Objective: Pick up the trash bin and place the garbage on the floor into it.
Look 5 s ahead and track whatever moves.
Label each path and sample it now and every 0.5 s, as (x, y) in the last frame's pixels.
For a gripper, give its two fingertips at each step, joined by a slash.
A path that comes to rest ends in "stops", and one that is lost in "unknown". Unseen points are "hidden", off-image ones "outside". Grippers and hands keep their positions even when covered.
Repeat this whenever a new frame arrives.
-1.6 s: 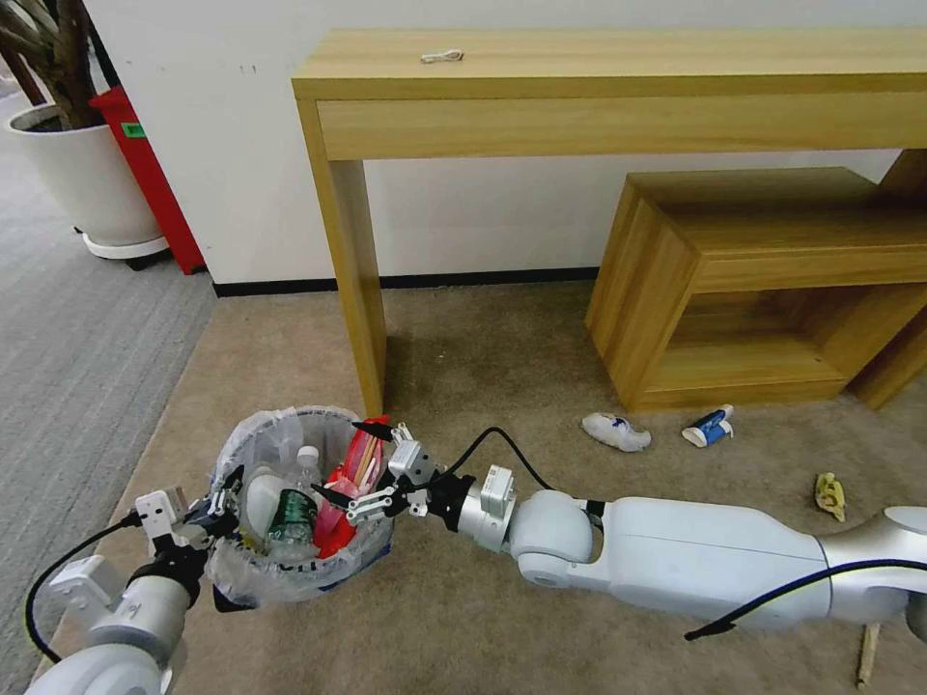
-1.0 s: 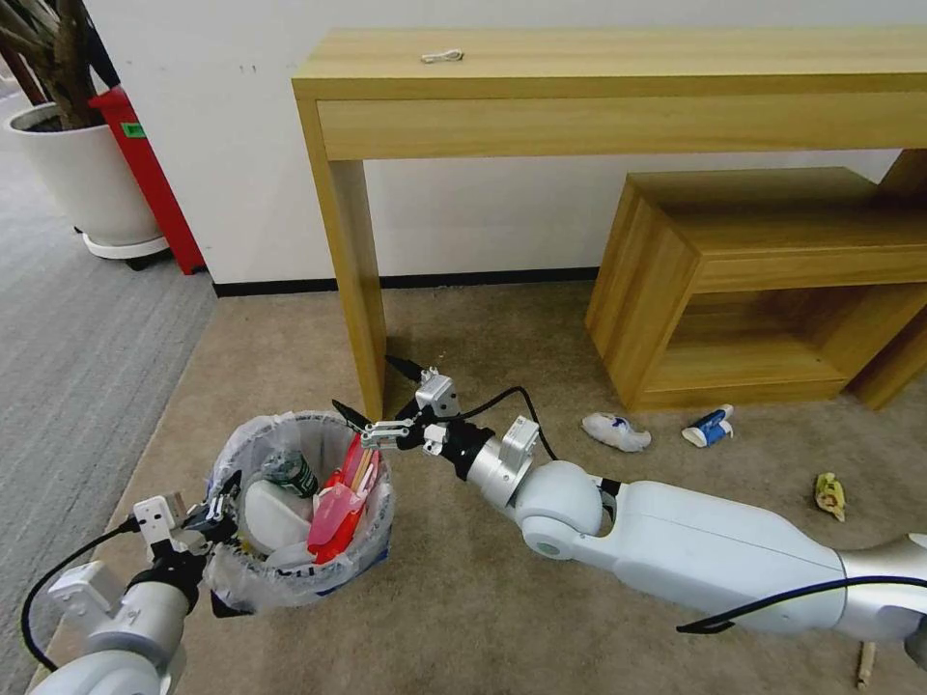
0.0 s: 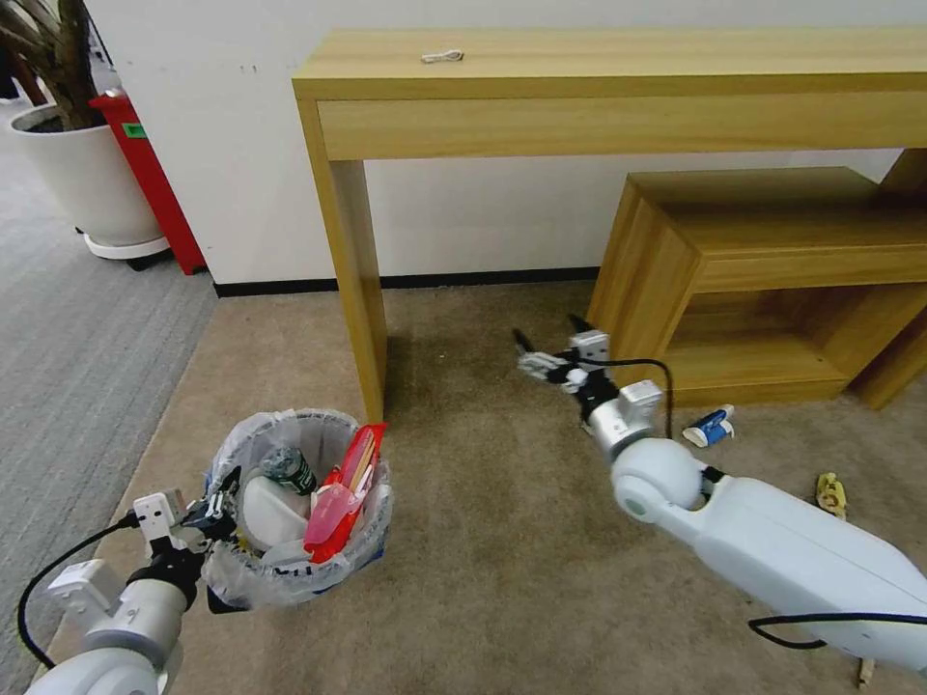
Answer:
trash bin with plastic liner: (297, 510) (295, 510) (293, 511) (291, 511) (298, 515) (304, 519) (307, 522) stops
crushed orange can: hidden hidden hidden hidden hidden (623, 476) (611, 473) (603, 470) (586, 465) (568, 460) (549, 455)
wooden stick: (872, 617) hidden hidden hidden hidden (723, 514) (710, 505) hidden hidden hidden (639, 468)
crumpled white plastic bag: (616, 431) (601, 428) (587, 424) (572, 420) (536, 414) (500, 408) (481, 407) (472, 407) (455, 407) (436, 408) (417, 408)
robot's right gripper: (557, 317)/(501, 333) (628, 326)/(570, 334) (646, 336)/(589, 342) (644, 342)/(588, 347) (643, 343)/(586, 348) (642, 348)/(586, 353) (641, 349)/(585, 354) (642, 352)/(586, 357) stops

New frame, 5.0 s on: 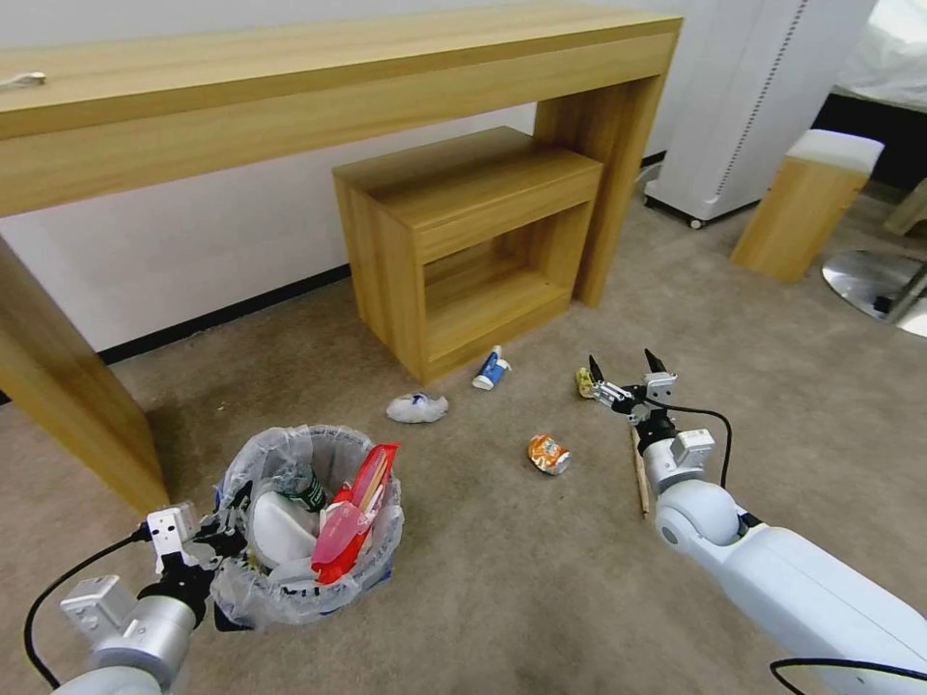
trash bin with plastic liner: (307, 527) (305, 524) (303, 522) (288, 520) (274, 523) (275, 522) (276, 522) (278, 524) (279, 528) stops
clear bottle with green label: (298, 486) (296, 484) (294, 481) (279, 480) (265, 482) (266, 481) (267, 482) (267, 485) (268, 491) stops
crushed orange can: (549, 455) (542, 453) (534, 452) (533, 452) (534, 457) (536, 482) (537, 497) stops
wooden stick: (639, 468) (632, 465) (624, 462) (623, 462) (624, 467) (632, 494) (634, 509) stops
crumpled white plastic bag: (417, 408) (409, 410) (401, 411) (400, 411) (399, 416) (395, 437) (393, 449) stops
robot's left gripper: (249, 488)/(251, 487) (248, 486)/(251, 485) (246, 482)/(248, 482) (226, 483)/(228, 482) (214, 485)/(217, 484) (216, 484)/(218, 483) (217, 485)/(219, 485) (219, 486)/(221, 486) (222, 493)/(224, 492) stops
robot's right gripper: (647, 352)/(591, 358) (650, 345)/(593, 355) (655, 336)/(596, 346) (650, 335)/(592, 345) (643, 336)/(585, 345) (638, 335)/(581, 345) (620, 355)/(566, 366) (623, 442)/(570, 439) (633, 502)/(581, 486) (613, 501)/(566, 486) (584, 512)/(539, 498)

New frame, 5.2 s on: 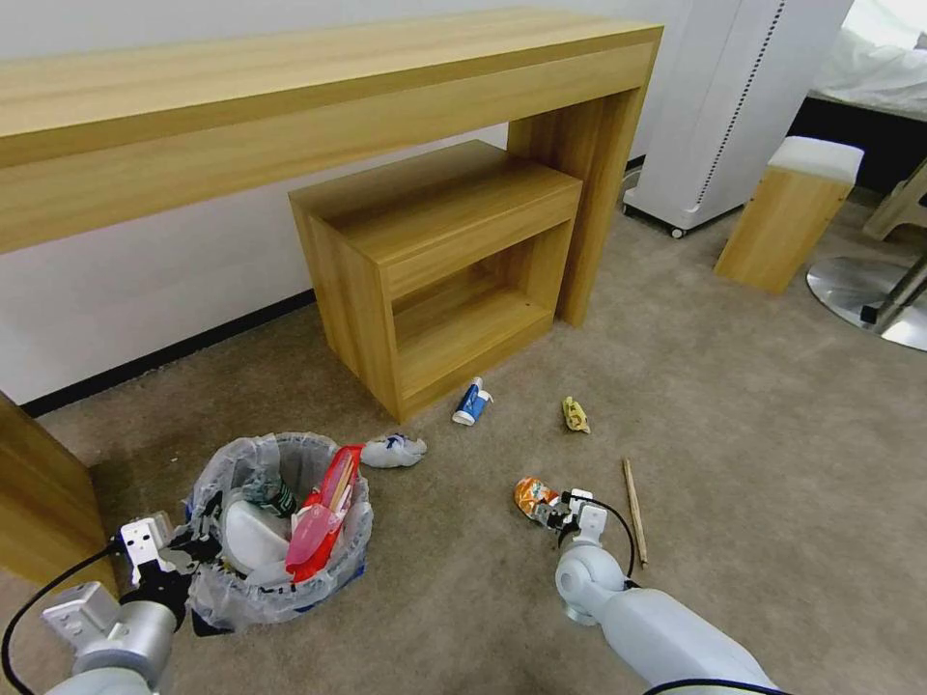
trash bin with plastic liner: (280, 531) (282, 530) (280, 530) (290, 522) (294, 515) (298, 511) (298, 510) (296, 510) (294, 512) (291, 515) (287, 518)
clear bottle with green label: (268, 494) (272, 491) (269, 491) (278, 484) (282, 475) (287, 469) (288, 469) (287, 472) (284, 475) (280, 478) (276, 481)
crushed orange can: (537, 500) (553, 506) (554, 473) (481, 362) (369, 402) (340, 490) (335, 512) (333, 515) (330, 516) (326, 518) (322, 519)
robot's left gripper: (220, 498)/(222, 497) (222, 496)/(225, 495) (220, 495)/(223, 494) (230, 486)/(232, 486) (235, 476)/(238, 475) (238, 472)/(240, 471) (239, 471)/(241, 470) (238, 475)/(241, 475) (233, 478)/(236, 477) (227, 484)/(230, 483) (229, 484)/(231, 483)
robot's right gripper: (587, 509)/(546, 498) (578, 505)/(561, 501) (578, 474)/(575, 474) (509, 337)/(506, 337) (383, 393)/(379, 395) (370, 479)/(366, 481) (369, 474)/(352, 485) (405, 411)/(359, 432) (520, 387)/(470, 389) (651, 475)/(597, 460) (702, 547)/(646, 534)

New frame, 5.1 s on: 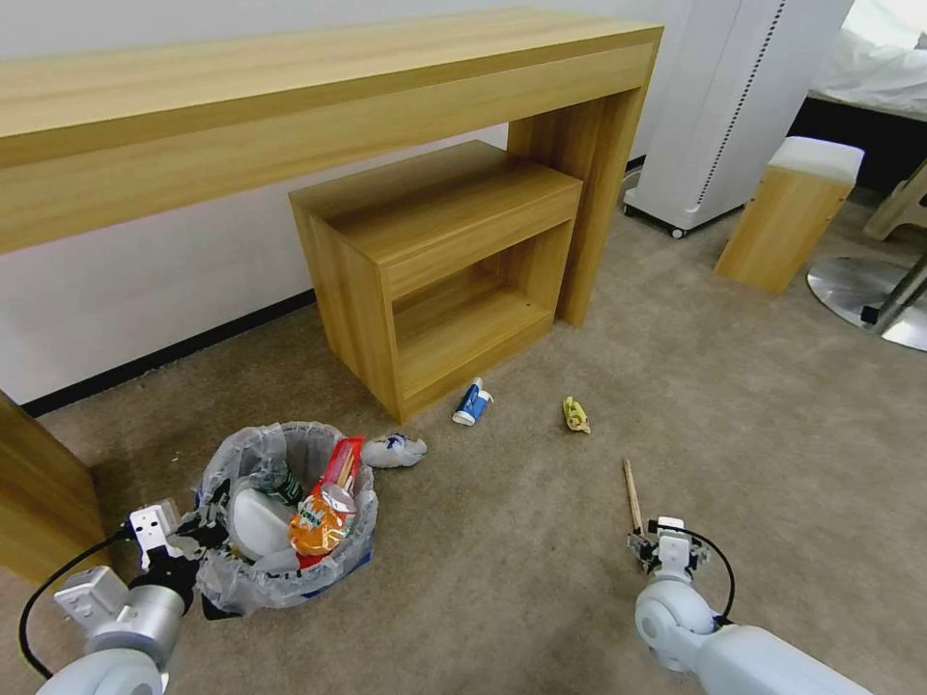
trash bin with plastic liner: (287, 518) (284, 514) (285, 513) (286, 513) (286, 513) (287, 511) (284, 513) (285, 511) (290, 506) (294, 502) (294, 498)
clear bottle with green label: (275, 482) (273, 477) (274, 476) (275, 476) (274, 476) (276, 474) (273, 476) (273, 473) (279, 466) (283, 461) (284, 456)
wooden stick: (634, 511) (634, 511) (634, 511) (634, 511) (634, 511) (637, 512) (601, 464) (479, 345) (340, 328) (271, 401) (259, 435)
robot's left gripper: (227, 485)/(230, 484) (224, 481)/(226, 480) (225, 480)/(227, 479) (225, 479)/(227, 478) (227, 481)/(229, 480) (227, 479)/(229, 478) (223, 481)/(226, 480) (224, 478)/(226, 477) (230, 470)/(232, 470) (232, 465)/(235, 464) (233, 461)/(236, 460)
robot's right gripper: (698, 542)/(644, 531) (670, 541)/(621, 536) (675, 552)/(626, 547) (676, 557)/(631, 553) (674, 557)/(636, 555) (653, 554)/(646, 554) (626, 525)/(625, 525) (504, 373)/(504, 373) (381, 401)/(381, 401) (335, 472)/(335, 472) (316, 484)/(312, 489)

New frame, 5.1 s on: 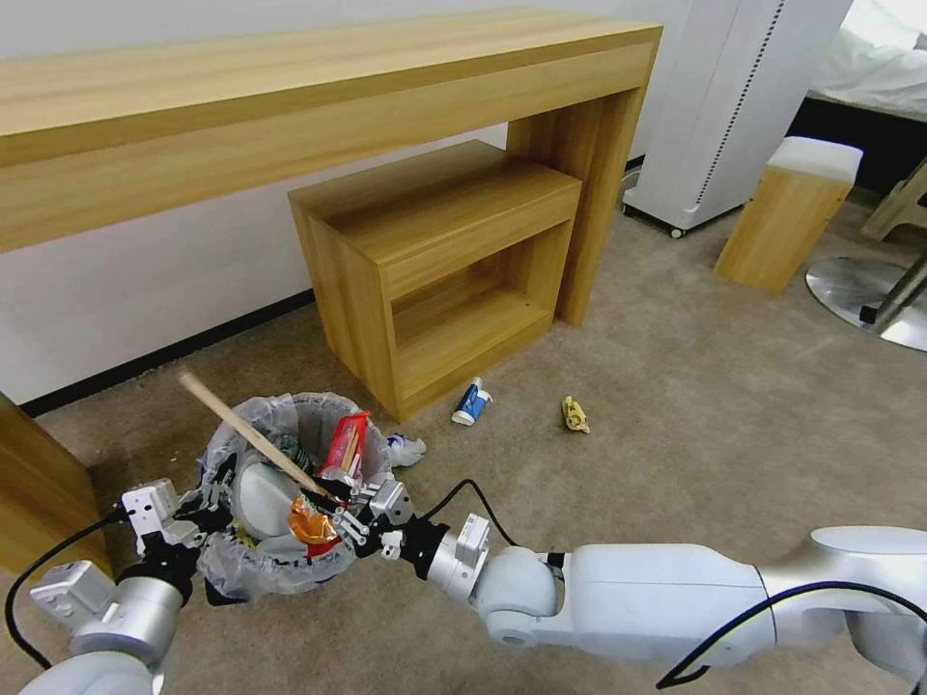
trash bin with plastic liner: (294, 497) (295, 497) (289, 506) (283, 515) (281, 523) (280, 523) (280, 523) (280, 521) (285, 527) (290, 533) (296, 537)
clear bottle with green label: (284, 455) (285, 455) (278, 466) (272, 476) (269, 484) (268, 482) (268, 482) (268, 481) (275, 486) (281, 492) (289, 497)
crushed orange can: (323, 507) (330, 504) (323, 514) (317, 523) (314, 530) (313, 530) (313, 528) (313, 527) (318, 534) (323, 542) (330, 548)
wooden stick: (258, 440) (267, 456) (262, 471) (259, 484) (258, 491) (255, 489) (253, 489) (253, 489) (261, 495) (268, 500) (276, 504)
crumpled white plastic bag: (392, 452) (392, 452) (392, 452) (392, 452) (392, 452) (394, 452) (395, 452) (395, 452) (395, 467) (395, 483) (395, 495)
robot's left gripper: (233, 460)/(236, 460) (235, 463)/(237, 462) (233, 472)/(236, 472) (223, 479)/(226, 479) (222, 486)/(224, 485) (219, 486)/(221, 485) (217, 486)/(220, 486) (218, 485)/(220, 485) (219, 485)/(221, 484) (218, 484)/(221, 483) (244, 499)/(247, 498)
robot's right gripper: (317, 482)/(309, 491) (328, 451)/(287, 492) (370, 387)/(311, 417) (540, 350)/(484, 356) (651, 350)/(592, 349) (654, 357)/(595, 358) (647, 355)/(589, 358) (640, 353)/(583, 357) (634, 354)/(576, 359) (599, 361)/(544, 371) (576, 373)/(525, 386)

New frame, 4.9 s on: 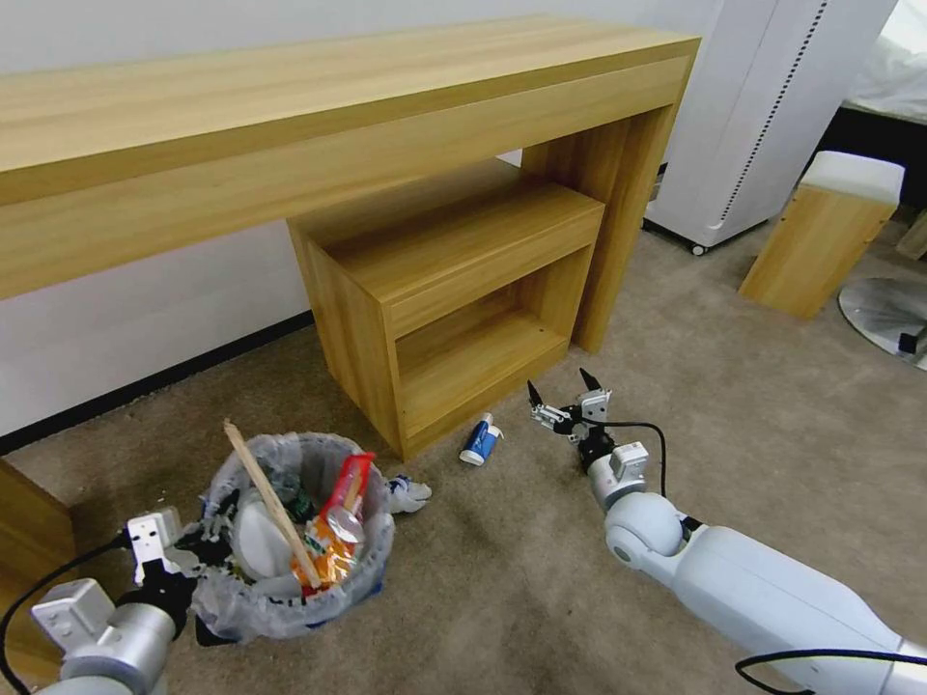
trash bin with plastic liner: (294, 537) (306, 537) (303, 533) (303, 530) (306, 526) (306, 521) (308, 521) (301, 524) (293, 529) (290, 537) (295, 528)
clear bottle with green label: (287, 497) (298, 497) (295, 491) (295, 488) (297, 482) (298, 476) (300, 476) (293, 481) (284, 488) (282, 497) (287, 488)
crushed orange can: (327, 547) (339, 549) (338, 543) (338, 540) (340, 536) (342, 530) (343, 530) (336, 534) (327, 539) (323, 547) (330, 540)
crumpled white plastic bag: (395, 495) (395, 495) (395, 495) (395, 495) (395, 495) (395, 495) (394, 494) (390, 486) (397, 474) (419, 448) (352, 433)
robot's right gripper: (581, 371)/(529, 384) (532, 407)/(487, 427) (496, 446)/(459, 472) (460, 465)/(425, 493) (452, 469)/(419, 499) (437, 479)/(408, 508) (429, 491)/(413, 507) (422, 500)/(422, 501) (420, 486)/(420, 486) (472, 447)/(472, 447) (401, 451)/(401, 451)

